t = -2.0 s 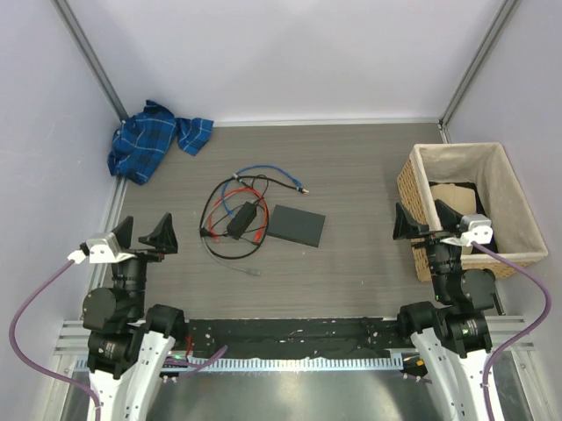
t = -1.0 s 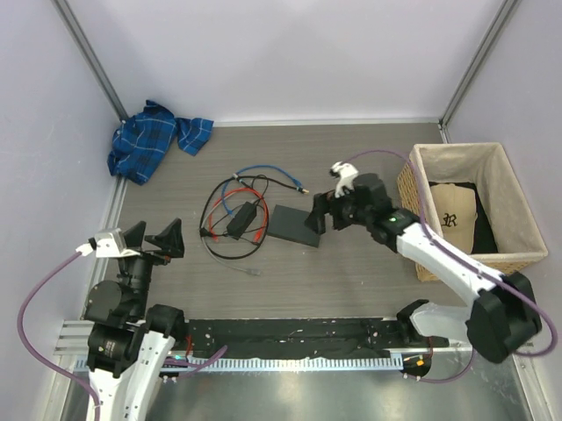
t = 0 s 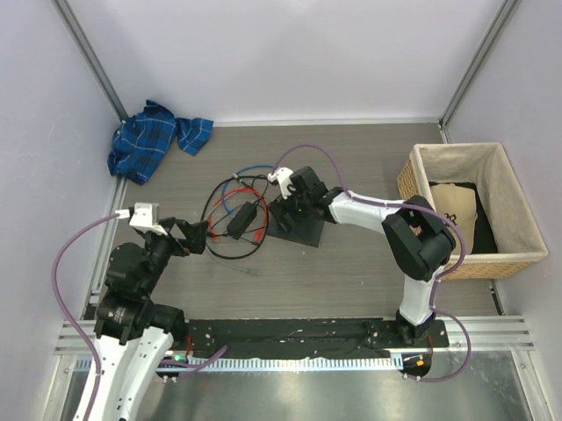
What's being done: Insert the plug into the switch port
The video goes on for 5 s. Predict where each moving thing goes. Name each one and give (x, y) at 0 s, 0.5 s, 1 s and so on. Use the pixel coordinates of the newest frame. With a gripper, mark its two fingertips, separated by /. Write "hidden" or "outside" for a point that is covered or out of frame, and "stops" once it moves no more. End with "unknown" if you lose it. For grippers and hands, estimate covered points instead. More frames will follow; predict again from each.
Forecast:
dark grey network switch: (296, 225) (297, 228) (298, 234) stops
black power adapter with cord: (241, 220) (241, 220) (241, 220) (241, 220) (241, 220) (238, 211) (194, 184) (200, 194) (215, 218) (228, 240) (228, 242)
black ethernet cable: (241, 213) (241, 213) (241, 213) (241, 213) (241, 213) (241, 213) (205, 205) (186, 198) stops
red ethernet cable: (238, 209) (238, 209) (238, 209) (238, 209) (238, 209) (237, 204) (203, 195) (194, 203) (188, 201) stops
blue ethernet cable: (253, 180) (253, 180) (253, 180) (253, 180) (253, 180) (253, 180) (240, 179) (228, 182) stops
grey ethernet cable: (220, 248) (220, 248) (220, 248) (220, 248) (220, 248) (219, 248) hidden hidden (140, 196) stops
robot's left gripper: (176, 217)/(207, 220) (189, 219)/(218, 218) (199, 234)/(223, 219) (216, 235)/(240, 220) (229, 233)/(245, 222) (231, 225)/(231, 225) (184, 155)/(184, 154) (211, 184)/(211, 184) (230, 213)/(230, 213) (250, 257)/(251, 257) (222, 237)/(244, 231)
robot's right gripper: (281, 224)/(299, 206) (291, 235)/(312, 221) (303, 229)/(328, 218) (307, 228)/(333, 218) (307, 228)/(333, 219) (306, 228)/(331, 219) (306, 229)/(330, 219) (304, 230)/(328, 220) stops

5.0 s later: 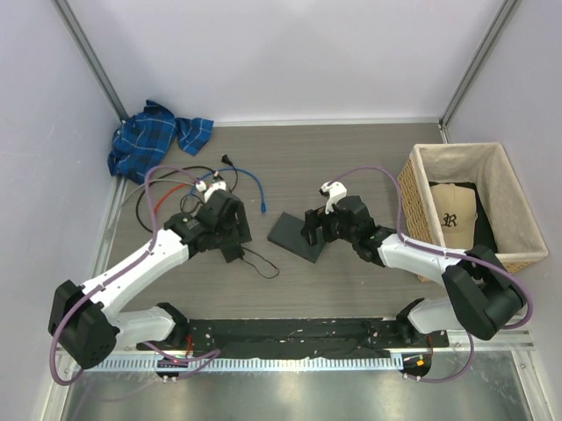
robot's left gripper: (225, 240)/(247, 235) (181, 231)/(193, 222) (191, 222)/(191, 222) (171, 200)/(171, 200) (210, 193)/(210, 193) (234, 254)/(235, 254) (227, 270)/(254, 267) (249, 249)/(267, 253) (256, 255)/(263, 256) (258, 258)/(264, 259) (260, 260)/(262, 260)

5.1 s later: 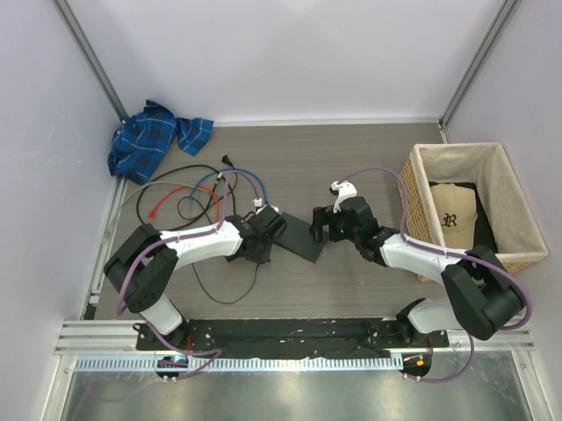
robot's left gripper: (261, 260)/(262, 260) (273, 262)/(274, 262) (286, 255)/(287, 255) (278, 240)/(278, 240) (281, 254)/(282, 254) (284, 251)/(284, 251) stops
robot's right gripper: (311, 229)/(337, 223) (316, 223)/(340, 221) (308, 234)/(329, 232) (305, 237)/(324, 236) (312, 225)/(330, 228) (305, 220)/(322, 224) (304, 220)/(320, 223) (303, 220)/(319, 223) (303, 220)/(318, 223) (302, 220)/(315, 225) (301, 220)/(313, 225)

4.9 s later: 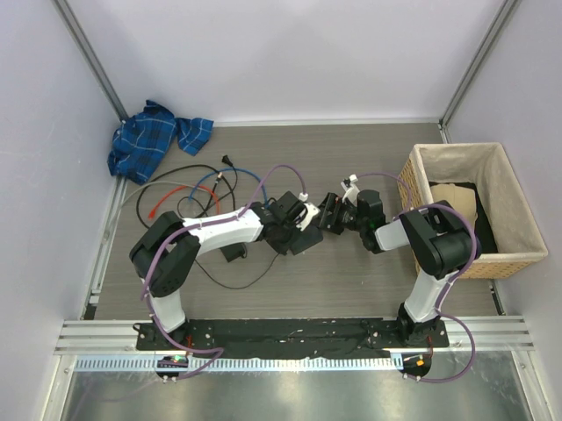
dark grey network switch: (297, 227) (296, 227) (295, 227) (294, 226) (294, 226) (292, 231) (285, 234) (266, 243) stops
robot's left gripper: (286, 249)/(286, 249) (286, 249)/(286, 249) (286, 250)/(286, 250) (285, 247)/(285, 247) (289, 248)/(289, 248) (281, 241)/(289, 248) (247, 219)/(277, 229) (204, 201)/(236, 198) (213, 182)/(230, 178) (212, 185)/(221, 184) (214, 173)/(215, 173)
robot's right gripper: (301, 220)/(313, 225) (300, 221)/(312, 225) (298, 222)/(310, 225) (296, 220)/(308, 223) (295, 219)/(308, 221) (296, 226)/(309, 227) (287, 234)/(302, 234) (282, 258)/(301, 252) (299, 236)/(320, 230) stops

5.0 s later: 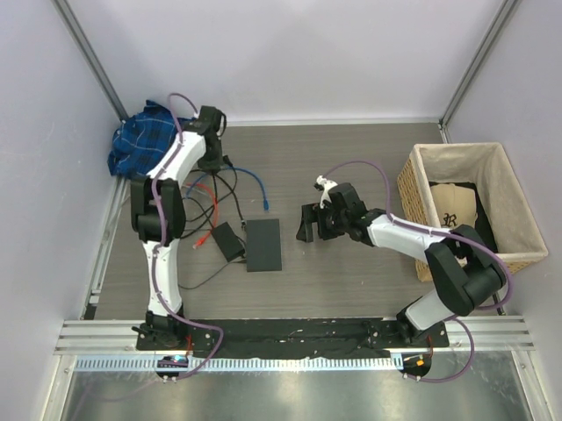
black ethernet cable: (192, 201) (221, 145) (243, 178) (245, 176) (264, 155) (313, 120) (294, 178) (300, 196) (303, 202) (310, 211) (314, 216)
red ethernet cable: (198, 205) (213, 193) (231, 197) (232, 196) (236, 190) (243, 190) stops
blue ethernet cable: (231, 181) (240, 166) (242, 164) (243, 164) (247, 164) (259, 164) stops
robot's left gripper: (214, 173)/(215, 173) (203, 67)/(204, 67) (250, 136)/(251, 136) (254, 131)/(255, 131) (235, 128)/(236, 128) (237, 128)/(237, 128) (248, 178)/(259, 172) (275, 201)/(290, 192) (297, 197)/(297, 197) (298, 217)/(298, 217) (304, 219)/(305, 219)
robot's right gripper: (298, 237)/(319, 232) (299, 220)/(320, 214) (291, 198)/(310, 189) (266, 193)/(277, 185) (294, 133)/(295, 133) (353, 88)/(355, 88) (328, 199)/(329, 198) (317, 232)/(318, 231) (318, 238)/(322, 236) (302, 217)/(317, 208) (289, 200)/(302, 194)

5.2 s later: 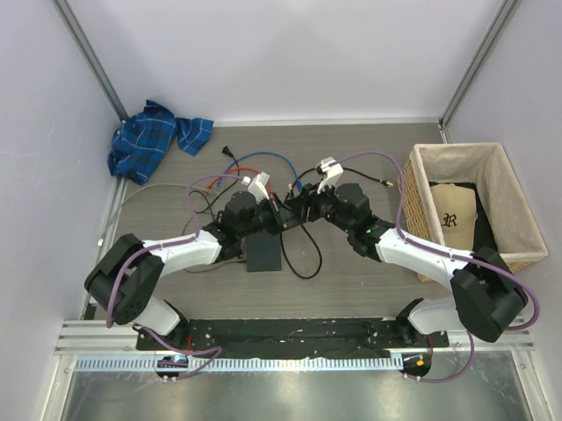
black ethernet cable: (314, 216) (315, 220) (316, 228) (317, 233) (317, 233) (317, 232) (318, 231) (319, 231) (322, 232) stops
robot's left gripper: (305, 219)/(305, 219) (298, 222)/(304, 220) (274, 221)/(291, 216) (288, 221)/(295, 217) (293, 219)/(293, 218) (290, 219)/(290, 219) (290, 219)/(290, 219) (286, 223)/(291, 217) (260, 230)/(290, 228) (254, 250)/(282, 261) (245, 255)/(274, 266)
robot's right gripper: (287, 201)/(298, 197) (294, 204)/(295, 204) (298, 227)/(299, 227) (296, 233)/(297, 232) (295, 233)/(301, 228) (291, 230)/(299, 221) (291, 230)/(297, 224) (294, 227)/(295, 226) (318, 220)/(320, 220) (325, 221)/(327, 220) (317, 227)/(319, 226)

